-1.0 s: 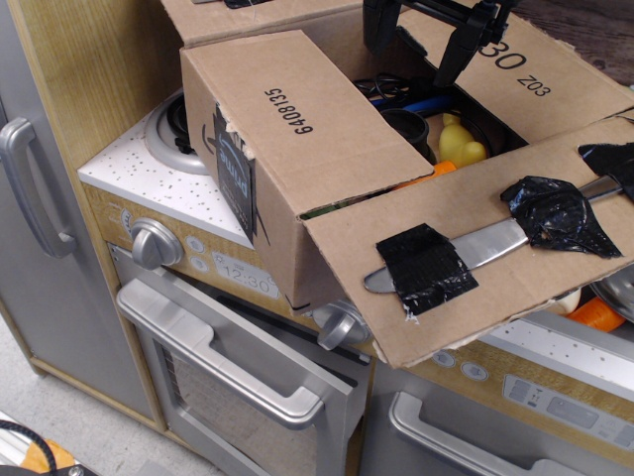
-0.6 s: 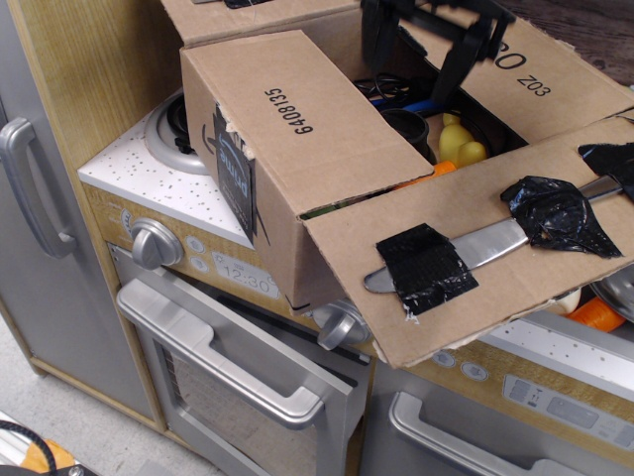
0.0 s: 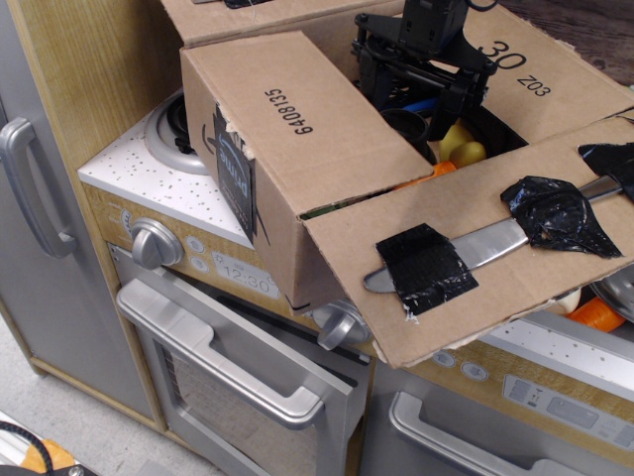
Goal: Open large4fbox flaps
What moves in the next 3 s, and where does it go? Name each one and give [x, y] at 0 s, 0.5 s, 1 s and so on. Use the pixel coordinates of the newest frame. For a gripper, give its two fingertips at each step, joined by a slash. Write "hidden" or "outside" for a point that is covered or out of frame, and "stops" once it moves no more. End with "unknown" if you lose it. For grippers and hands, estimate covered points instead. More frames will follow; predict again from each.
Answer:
cardboard box flap: [302, 119] [300, 116] [296, 82] [263, 74] [180, 100] [161, 138] [161, 152]
black robot gripper: [371, 113]/[433, 140] [369, 120]/[428, 145] [359, 67]/[419, 94] [291, 57]/[352, 93] [179, 67]/[240, 112] [147, 122]/[210, 164] [148, 142]/[214, 178]

